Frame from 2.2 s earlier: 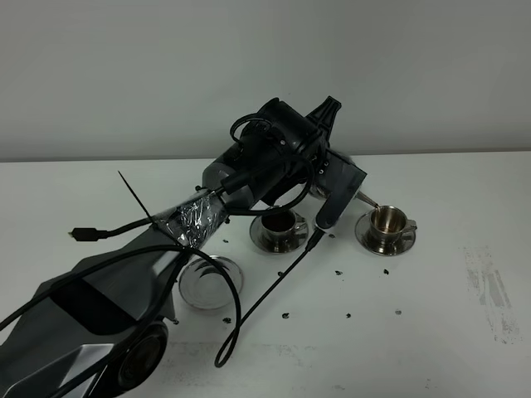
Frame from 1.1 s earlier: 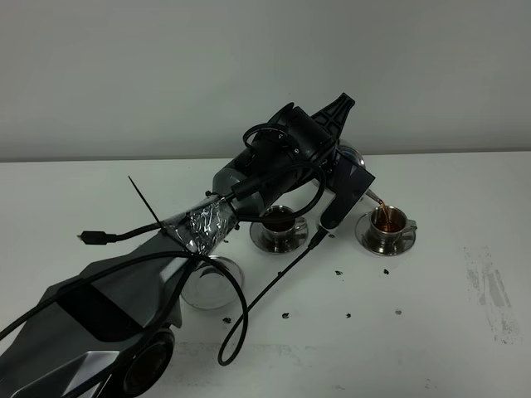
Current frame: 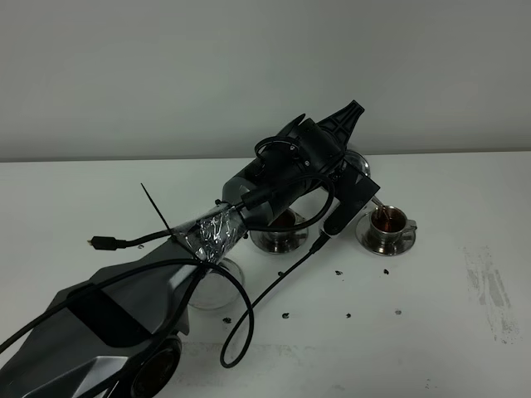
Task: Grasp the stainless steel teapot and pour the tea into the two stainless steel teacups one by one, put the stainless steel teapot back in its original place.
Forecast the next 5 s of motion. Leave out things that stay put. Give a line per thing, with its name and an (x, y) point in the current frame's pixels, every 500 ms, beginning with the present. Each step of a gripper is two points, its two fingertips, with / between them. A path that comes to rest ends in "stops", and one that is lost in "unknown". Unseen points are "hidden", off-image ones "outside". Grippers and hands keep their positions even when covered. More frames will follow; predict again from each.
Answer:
stainless steel teapot: (344, 176) (344, 175) (344, 174) (344, 173) (345, 173) (345, 178) (339, 166) (361, 142) (367, 216) (374, 235) (381, 253)
black robot gripper: (324, 153)/(329, 159) (325, 153)/(330, 158) (326, 151)/(331, 157) (326, 151)/(331, 156) (327, 151)/(332, 156) (323, 157)/(328, 163) (311, 152)/(316, 158) (327, 141)/(329, 150) (332, 221)/(336, 229) (340, 241)/(344, 249) (348, 260)/(353, 268)

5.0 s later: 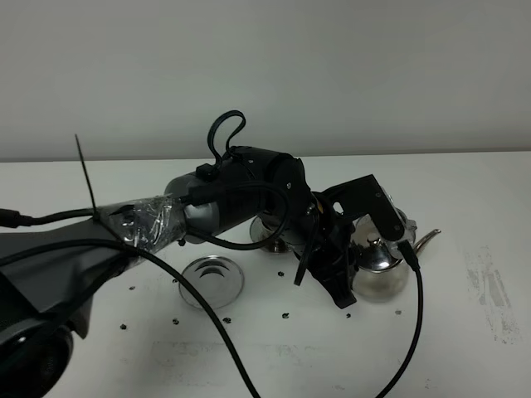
stainless steel teapot: (382, 255) (320, 244) (255, 252) (208, 264) (205, 261) (206, 262) stops
black robot gripper: (348, 262)/(353, 269) (287, 259)/(292, 266) (224, 270)/(230, 276) (179, 284)/(187, 289) (177, 282)/(185, 287) (177, 282)/(185, 287) (169, 278)/(191, 292) outside outside outside outside

